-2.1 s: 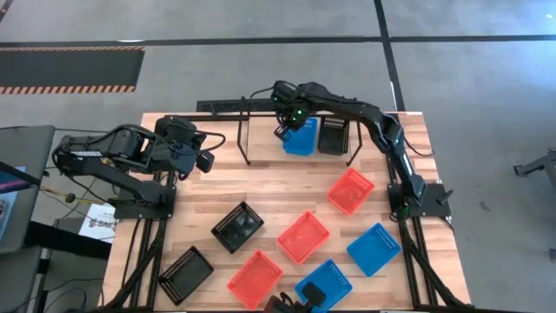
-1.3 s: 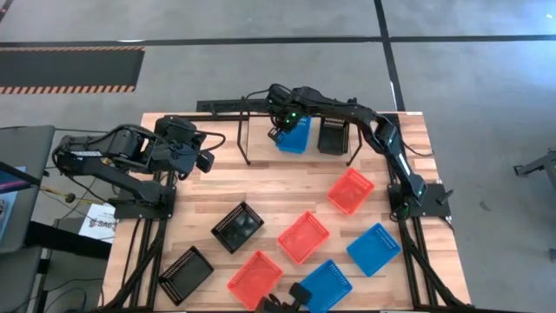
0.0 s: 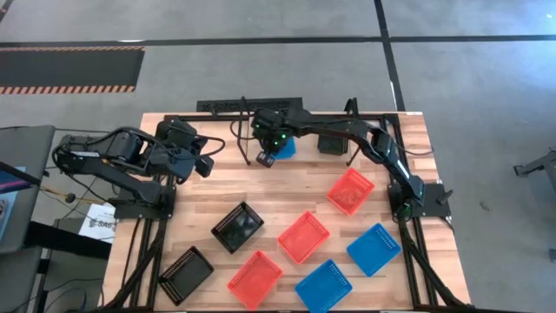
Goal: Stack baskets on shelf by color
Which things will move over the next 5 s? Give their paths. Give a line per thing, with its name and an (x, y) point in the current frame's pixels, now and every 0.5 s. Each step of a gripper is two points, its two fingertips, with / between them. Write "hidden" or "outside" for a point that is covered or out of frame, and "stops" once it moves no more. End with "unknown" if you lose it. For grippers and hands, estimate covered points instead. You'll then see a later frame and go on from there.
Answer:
robot's right gripper: (265, 150)/(265, 150) (264, 139)/(264, 139) (267, 146)/(267, 146) (261, 140)/(261, 140) (275, 136)/(275, 136) (309, 121)/(309, 121) (332, 106)/(332, 106) (336, 137)/(336, 137) (321, 144)/(321, 144) (313, 145)/(313, 145) (299, 151)/(299, 151)

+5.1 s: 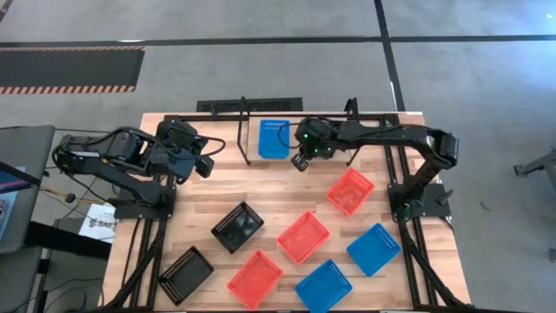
robot's right gripper: (300, 148)/(300, 148) (319, 133)/(319, 133) (322, 124)/(322, 124) (315, 135)/(315, 135) (314, 140)/(314, 140) (323, 147)/(323, 147) (323, 158)/(323, 158) (323, 142)/(323, 142) (318, 128)/(318, 128) (309, 127)/(309, 127) (317, 135)/(317, 135)

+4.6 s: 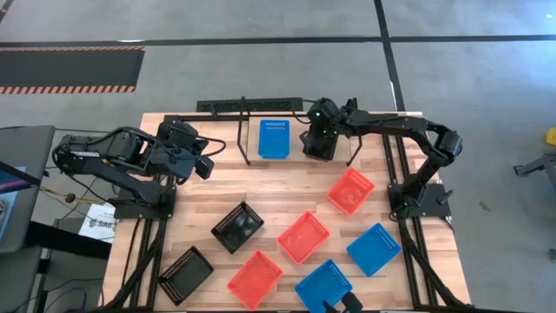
black plastic basket: (321, 140) (321, 140) (321, 140) (321, 140) (319, 139) (309, 136) (304, 133) (305, 135) stops
robot's right gripper: (309, 129)/(309, 129) (316, 133)/(316, 133) (317, 131)/(317, 131) (312, 124)/(312, 124) (314, 127)/(314, 127) (296, 128)/(296, 128) (302, 129)/(302, 129) (301, 144)/(301, 144) (302, 150)/(302, 150) (323, 127)/(323, 127) (371, 161)/(371, 161)

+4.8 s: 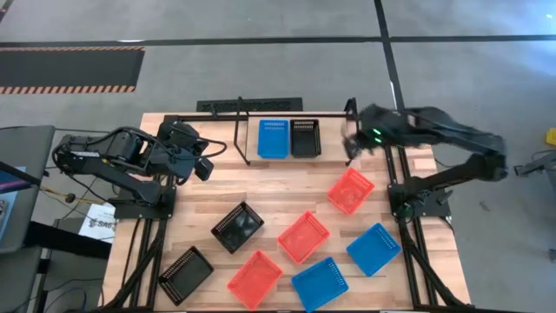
red plastic basket: (351, 191) (351, 191) (351, 191) (350, 192) (350, 192) (349, 192) (327, 191) (341, 137) (331, 121) (332, 125) (333, 130)
robot's right gripper: (355, 141)/(355, 141) (366, 184)/(367, 183) (350, 199)/(353, 198) (355, 209)/(368, 210) (355, 204)/(367, 208) (348, 206)/(355, 208) (341, 198)/(341, 198) (355, 140)/(355, 140) (343, 131)/(343, 131) (349, 132)/(349, 132) (350, 135)/(350, 135)

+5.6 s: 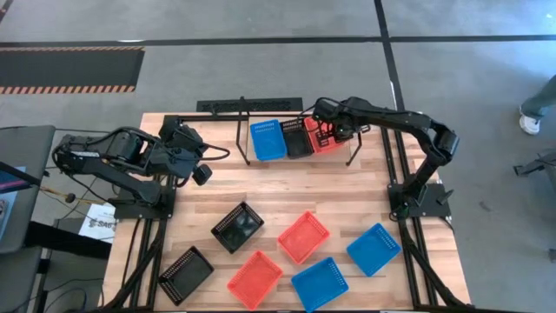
red plastic basket: (324, 133) (324, 133) (325, 133) (326, 134) (329, 135) (332, 137) stops
robot's right gripper: (342, 138)/(342, 138) (342, 138)/(342, 138) (342, 139)/(342, 139) (341, 139)/(343, 139) (345, 138)/(348, 137) (332, 125)/(335, 123) (303, 130)/(304, 130) (325, 133)/(325, 133) (332, 145)/(332, 145) (320, 139)/(320, 139) (325, 138)/(325, 138)

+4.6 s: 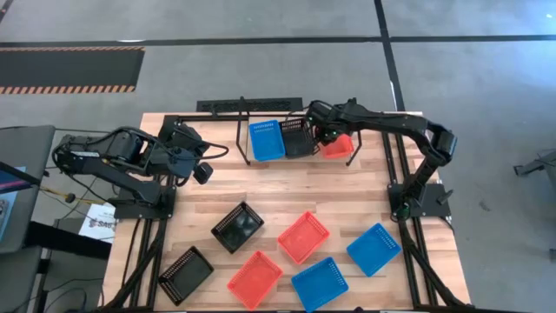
robot's right gripper: (321, 138)/(321, 138) (324, 139)/(324, 139) (316, 131)/(316, 131) (321, 128)/(321, 128) (324, 148)/(324, 148) (316, 137)/(316, 137) (314, 133)/(314, 133) (307, 130)/(307, 130) (330, 137)/(330, 137) (327, 136)/(327, 136) (305, 131)/(305, 131)

